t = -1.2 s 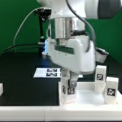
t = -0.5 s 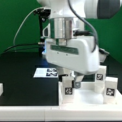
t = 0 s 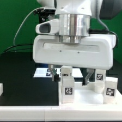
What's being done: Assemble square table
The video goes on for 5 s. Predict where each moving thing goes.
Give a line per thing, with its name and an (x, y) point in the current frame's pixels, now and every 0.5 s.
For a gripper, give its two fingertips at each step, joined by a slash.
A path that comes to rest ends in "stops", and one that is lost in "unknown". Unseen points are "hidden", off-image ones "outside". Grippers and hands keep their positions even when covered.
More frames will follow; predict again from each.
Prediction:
gripper: (59, 81)/(81, 85) (61, 83)/(82, 84) (65, 83)/(74, 85) (66, 82)/(69, 85) (70, 82)/(66, 84) (70, 80)/(68, 86) (65, 81)/(76, 86) (58, 83)/(75, 86) (62, 84)/(69, 86) (67, 83)/(65, 86) (68, 83)/(64, 86)

